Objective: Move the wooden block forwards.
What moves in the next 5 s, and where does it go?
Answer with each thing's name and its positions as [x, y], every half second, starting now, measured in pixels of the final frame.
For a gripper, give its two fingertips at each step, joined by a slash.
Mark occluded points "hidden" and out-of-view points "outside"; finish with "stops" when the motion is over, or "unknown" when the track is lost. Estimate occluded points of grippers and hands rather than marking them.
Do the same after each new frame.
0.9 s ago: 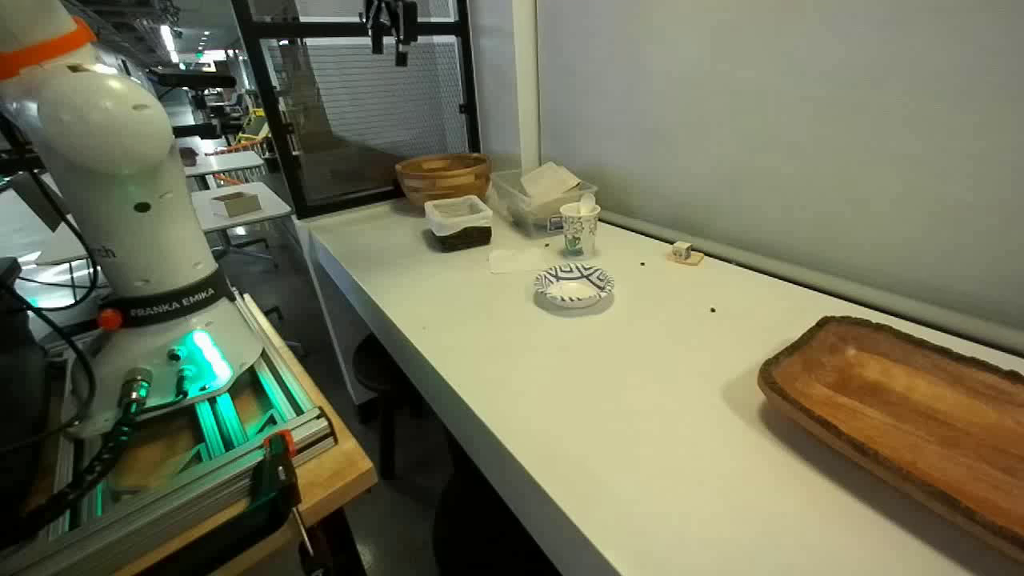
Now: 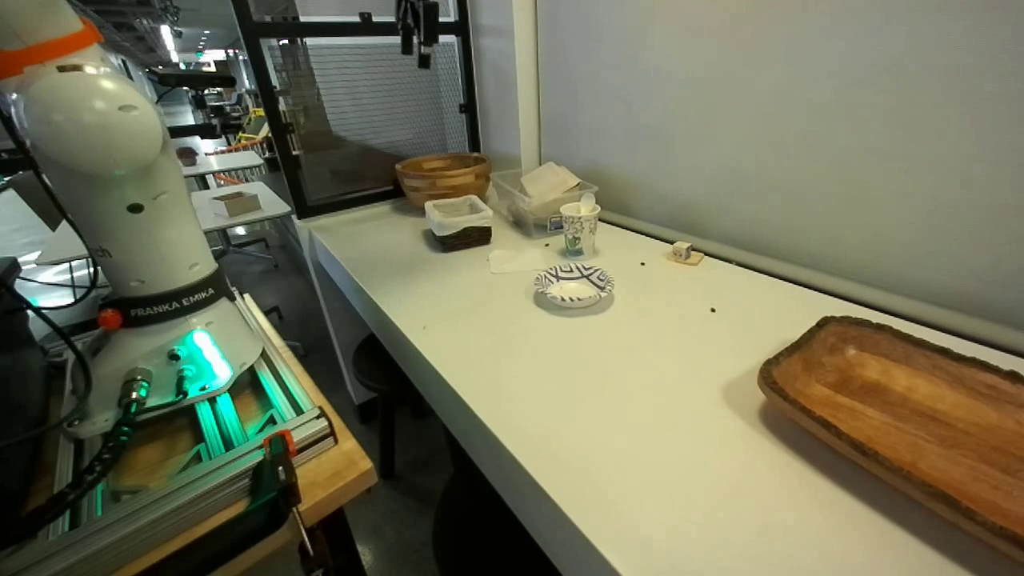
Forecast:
gripper: [428, 69]/[412, 56] [528, 98]/[523, 81] [600, 131]/[607, 114] [621, 144]/[632, 127] [637, 166]/[653, 150] [660, 216]/[675, 198] [677, 236]/[691, 215] [672, 248]/[688, 225] [673, 248]/[688, 225] [675, 256]/[690, 231] [683, 266]/[701, 239]

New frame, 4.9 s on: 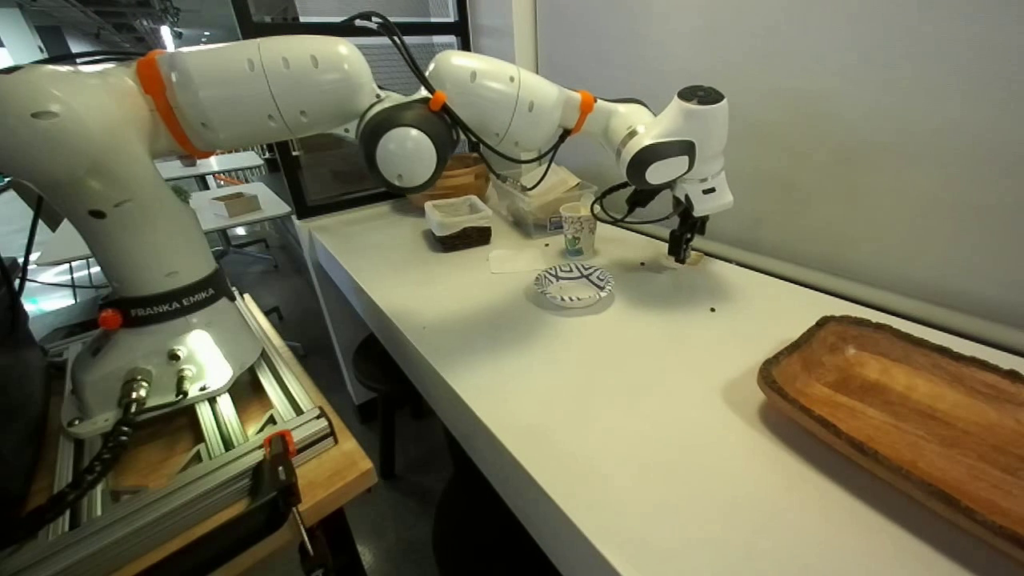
small wooden block: [685, 253] [685, 253] [685, 253] [685, 253] [685, 253] [684, 253] [680, 257] [669, 264] [657, 271] [649, 279] [651, 293]
gripper: [682, 263]/[699, 237] [693, 261]/[712, 231] [698, 250]/[716, 218] [703, 244]/[710, 229] [703, 243]/[703, 243] [697, 252]/[697, 252] [693, 258]/[693, 258] [681, 264]/[681, 264] [675, 275]/[675, 275] [659, 289]/[659, 288] [664, 302]/[664, 302]

